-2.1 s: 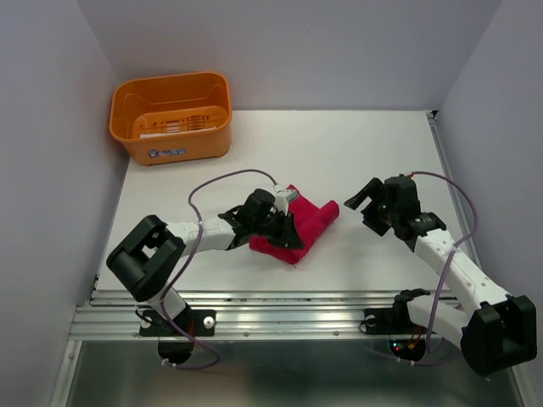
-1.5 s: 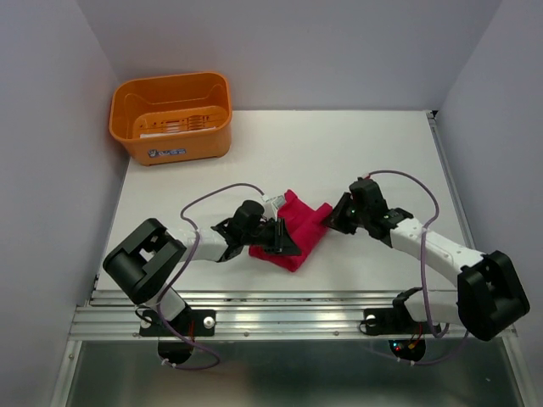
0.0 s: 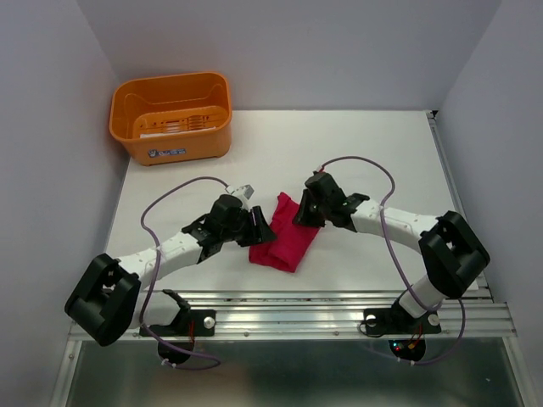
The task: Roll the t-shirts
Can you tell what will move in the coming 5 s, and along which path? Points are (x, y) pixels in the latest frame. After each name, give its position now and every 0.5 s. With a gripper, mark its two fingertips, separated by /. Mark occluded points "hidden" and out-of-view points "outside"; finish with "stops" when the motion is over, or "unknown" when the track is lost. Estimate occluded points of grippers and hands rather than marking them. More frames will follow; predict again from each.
robot's left gripper: (265, 239)/(276, 237) (264, 245)/(271, 242) (265, 246)/(272, 244) (263, 246)/(270, 244) (263, 250)/(270, 247) (266, 249)/(272, 246) (264, 247)/(270, 244) (263, 219)/(266, 218) (293, 244)/(293, 244) (285, 265)/(285, 265) (292, 245)/(292, 245)
robot's right gripper: (293, 221)/(296, 221) (283, 240)/(295, 239) (276, 256)/(293, 248) (283, 257)/(294, 252) (291, 253)/(292, 252) (294, 259)/(295, 258) (287, 270)/(301, 262) (298, 238)/(312, 234) (318, 222)/(325, 223) (315, 224)/(319, 225) (315, 211)/(319, 212)

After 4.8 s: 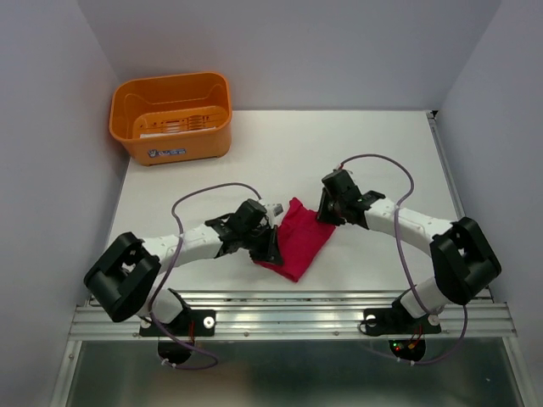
red t-shirt: (294, 242) (294, 241) (294, 234) (294, 232) (294, 232) (294, 232) (296, 232) (305, 234) stops
robot's left gripper: (283, 263)/(283, 263) (292, 252)/(292, 252) (287, 247)/(287, 247) (280, 217)/(289, 220) (284, 246)/(300, 261) (279, 250)/(293, 264) (286, 255)/(288, 257) (299, 260)/(302, 263) (303, 259)/(306, 262) stops
robot's right gripper: (317, 217)/(321, 219) (312, 218)/(317, 219) (315, 215)/(320, 217) (322, 193)/(341, 200) (346, 203)/(368, 214) (348, 207)/(370, 218) (341, 225)/(362, 237) (323, 229)/(337, 245) (323, 226)/(331, 238) (322, 221)/(332, 239) (327, 236)/(328, 238)

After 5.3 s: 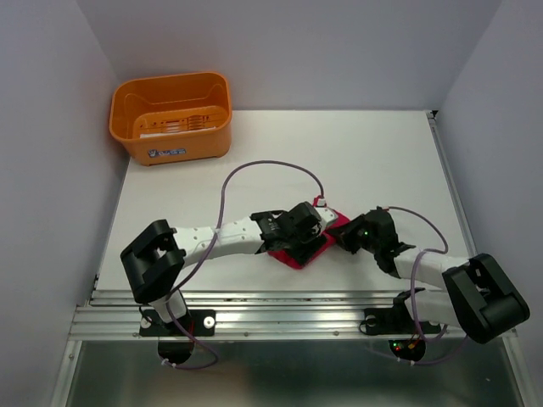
red t-shirt: (308, 236) (313, 234) (314, 233) (314, 233) (315, 234) (315, 236) (308, 239) (302, 241) (297, 241) (294, 242) (290, 244)
robot's left gripper: (297, 245)/(309, 259) (301, 240)/(316, 257) (304, 243)/(318, 261) (310, 245)/(316, 253) (315, 247)/(316, 248) (314, 249)/(316, 250) (303, 247)/(305, 248) (294, 248)/(296, 248) (293, 246)/(294, 246) (291, 248)/(293, 248) (281, 250)/(291, 248)
robot's right gripper: (326, 231)/(327, 232) (328, 230)/(329, 231) (328, 230)/(329, 232) (328, 230)/(329, 232) (329, 223)/(339, 241) (345, 210)/(356, 230) (348, 208)/(362, 227) (336, 212)/(347, 222) (317, 217)/(324, 221) (301, 222)/(308, 224) (293, 222)/(300, 225)

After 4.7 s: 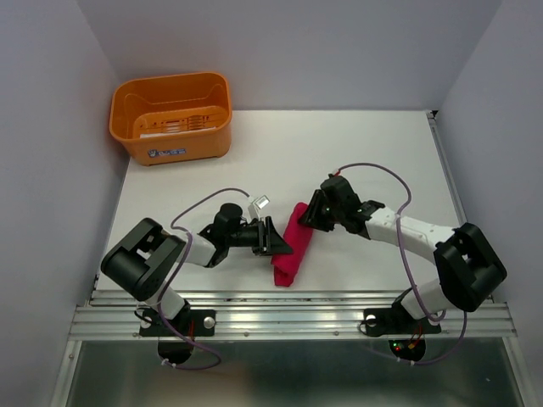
red t-shirt: (293, 243) (288, 244) (287, 247) (288, 247) (290, 246) (291, 245) (295, 242) (300, 237) stops
robot's left gripper: (288, 251)/(293, 250) (273, 245)/(287, 243) (272, 235)/(278, 234) (286, 262)/(286, 262) (286, 274)/(286, 274) (286, 273)/(286, 273) (283, 258)/(283, 258) (282, 232)/(282, 232) (287, 226)/(287, 226) (281, 231)/(281, 231) (277, 231)/(277, 231)
robot's right gripper: (297, 222)/(304, 224) (291, 224)/(298, 226) (292, 228)/(299, 230) (294, 227)/(301, 230) (298, 217)/(305, 220) (293, 219)/(301, 221) (311, 234)/(316, 238) (319, 225)/(326, 230) (323, 225)/(331, 229) (327, 227)/(334, 230) (323, 236)/(330, 239)

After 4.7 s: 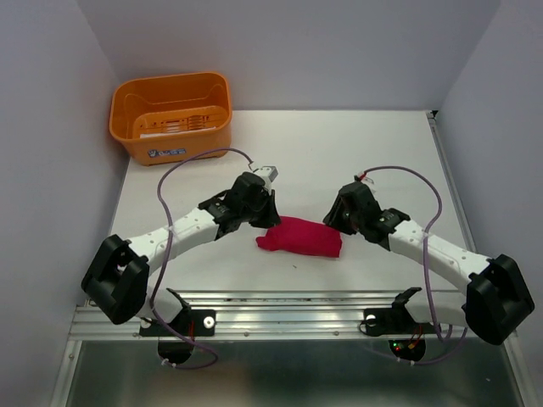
orange plastic basket: (171, 118) (171, 118) (171, 118) (171, 118) (171, 118) (171, 118) (171, 118) (175, 119) (216, 131) (245, 143) (249, 145)
white rolled t-shirt: (178, 136) (178, 136) (178, 136) (178, 136) (178, 136) (178, 136) (178, 136) (181, 136) (219, 149) (245, 162) (249, 165)
robot's left gripper: (280, 221)/(280, 221) (272, 245)/(272, 245) (271, 227)/(271, 227) (278, 226)/(278, 226) (278, 210)/(278, 210) (222, 118)/(246, 118) (208, 103)/(232, 103) (233, 119)/(251, 119) (272, 143)/(289, 146) (303, 163)/(320, 166) (297, 131)/(318, 136)
robot's right gripper: (325, 220)/(332, 222) (324, 243)/(331, 246) (331, 230)/(338, 233) (327, 232)/(335, 235) (330, 218)/(341, 223) (328, 200)/(353, 209) (324, 201)/(350, 209) (323, 202)/(348, 210) (326, 205)/(351, 214) (334, 205)/(359, 216) (338, 209)/(364, 221)

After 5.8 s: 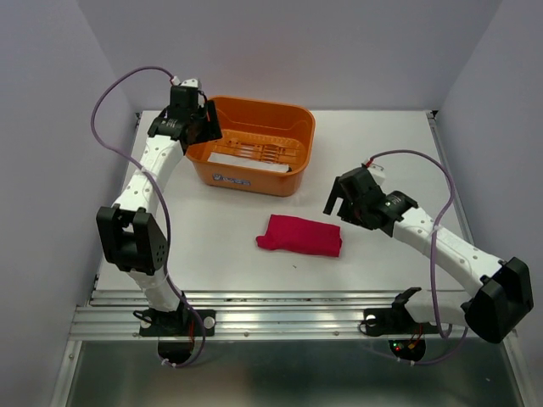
orange plastic basket: (249, 145) (250, 145) (258, 146) (271, 148) (277, 149) stops
white rolled t-shirt: (249, 165) (249, 165) (256, 165) (269, 168) (276, 169) stops
robot's left gripper: (197, 137)/(218, 133) (181, 141)/(204, 136) (194, 148)/(213, 144) (214, 166)/(234, 163) (192, 170)/(214, 164) (229, 228)/(248, 221) (251, 244)/(270, 236) (258, 241)/(275, 234) (262, 238)/(277, 231) (265, 238)/(279, 232) (275, 236)/(277, 235)
robot's right gripper: (328, 208)/(355, 217) (323, 205)/(350, 213) (323, 205)/(350, 212) (324, 204)/(351, 213) (325, 214)/(352, 222) (324, 215)/(351, 223) (324, 215)/(351, 224) (327, 222)/(353, 232) (316, 226)/(332, 232) (312, 227)/(318, 229) (313, 227)/(320, 229)

